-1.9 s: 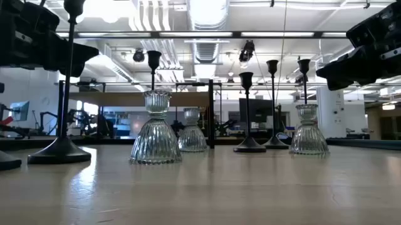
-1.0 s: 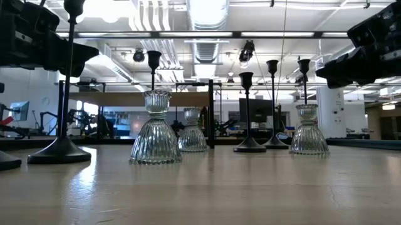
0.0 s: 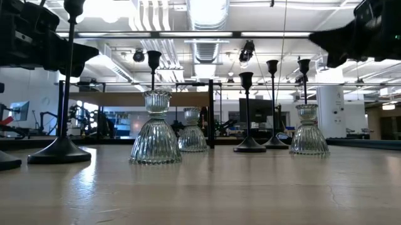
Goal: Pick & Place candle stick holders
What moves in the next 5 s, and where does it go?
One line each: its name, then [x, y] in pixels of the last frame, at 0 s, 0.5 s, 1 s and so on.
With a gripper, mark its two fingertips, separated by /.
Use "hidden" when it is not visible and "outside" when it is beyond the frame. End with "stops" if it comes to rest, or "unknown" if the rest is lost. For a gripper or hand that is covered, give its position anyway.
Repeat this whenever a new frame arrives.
black metal candlestick holder: [306, 104] [306, 104] [306, 104] [306, 104] [306, 104] [306, 104] [305, 98] [301, 70] [296, 41] [274, 26] [241, 19]
robot's left gripper: [98, 63]/[96, 63] [98, 63]/[97, 63] [98, 63]/[97, 62] [98, 63]/[97, 62] [98, 63]/[97, 62] [98, 63]/[97, 62] [98, 63]/[97, 62] [98, 63]/[97, 63] [99, 61]/[98, 61] [102, 37]/[101, 37] [111, 0]/outside
robot's right gripper: [309, 35]/[309, 35] [303, 72]/[303, 72] [307, 80]/[310, 80] [309, 80]/[314, 81] [308, 81]/[313, 81] [303, 83]/[308, 84] [301, 86]/[302, 86] [298, 66]/[298, 66] [295, 23]/[295, 23] outside outside

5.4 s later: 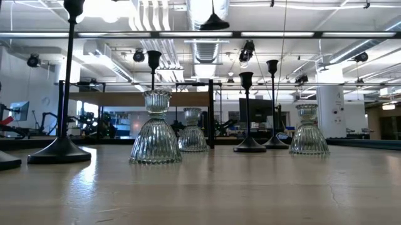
black metal candlestick holder: [214, 14] [212, 12] [212, 13] [211, 13] [197, 13] [178, 19] [170, 37] [175, 56] [182, 60] [194, 61] [195, 63]
robot's left gripper: outside outside outside outside outside [180, 8]/[181, 7] [170, 38]/[170, 38] [177, 60]/[177, 60] [184, 64]/[184, 64] [194, 66]/[195, 66] [198, 70]/[198, 70]
robot's right gripper: outside outside outside outside outside outside [284, 2]/[285, 4] [279, 13]/[281, 15] stops

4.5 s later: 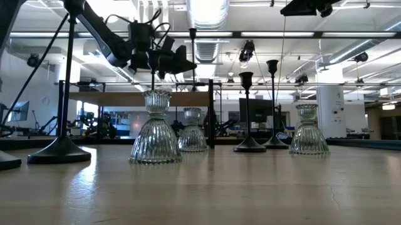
robot's left gripper: [194, 66]/[195, 66] [198, 70]/[198, 70] [198, 71]/[199, 71] [198, 72]/[199, 71] [197, 71]/[199, 70] [187, 68]/[191, 66] [161, 46]/[163, 42] [143, 37]/[140, 29] [140, 28]/[136, 20] [142, 22]/[138, 15] [143, 23]/[139, 16]
robot's right gripper: [281, 13]/[284, 14] [281, 12]/[284, 13] [281, 12]/[284, 13] [282, 14]/[284, 15] [282, 16]/[284, 17] [283, 20]/[285, 21] [283, 20]/[284, 21] [282, 20]/[284, 21] [284, 71]/[287, 71] [284, 78]/[289, 79] [270, 85]/[275, 85]

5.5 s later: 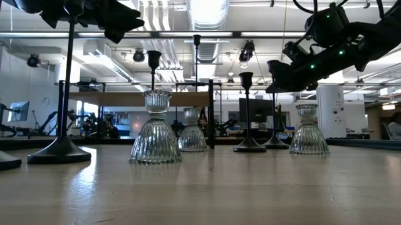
black metal candlestick holder: [274, 105] [268, 67] [248, 26] [232, 24] [216, 21] [210, 20] [211, 20] [207, 19] [178, 19] [158, 22] [157, 32]
robot's left gripper: [143, 23]/[139, 16] [143, 24]/[139, 16] [147, 17]/[144, 9] [173, 14]/[169, 5] [202, 5]/outside outside outside outside outside [160, 14]/[161, 14] [167, 34]/[167, 34]
robot's right gripper: [265, 91]/[267, 91] [260, 52]/[260, 52] outside outside outside outside outside outside outside [265, 19]/[266, 22] [266, 40]/[268, 42]

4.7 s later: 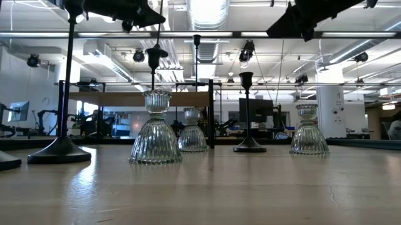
black metal candlestick holder: [159, 24] [156, 37] [155, 50] [154, 64] [154, 64] [155, 68] stops
robot's left gripper: [163, 21]/[164, 21] [162, 39]/[162, 39] [153, 57]/[153, 56] [155, 67]/[156, 67] [155, 67]/[156, 67] [157, 73]/[158, 73] [155, 73]/[155, 72] [154, 72]/[155, 72] [152, 74]/[157, 71] [142, 65]/[148, 62] [126, 49]/[125, 41]
robot's right gripper: [267, 33]/[269, 36] [267, 44]/[268, 46] [267, 45]/[268, 46] [266, 44]/[268, 46] [267, 48]/[268, 49] [267, 49]/[268, 51] stops

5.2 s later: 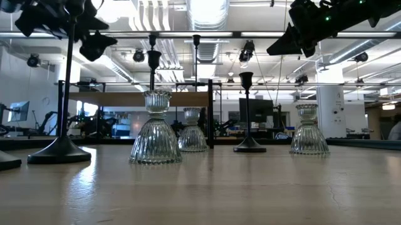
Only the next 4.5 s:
robot's left gripper: [115, 41]/[106, 27] [74, 47]/[63, 27] [66, 55]/[58, 35] [69, 28]/[52, 5] [62, 41]/[43, 17] [80, 54]/[61, 35] [84, 72]/[64, 59] [84, 69]/[62, 53] [86, 63]/[64, 47] [88, 53]/[63, 36]

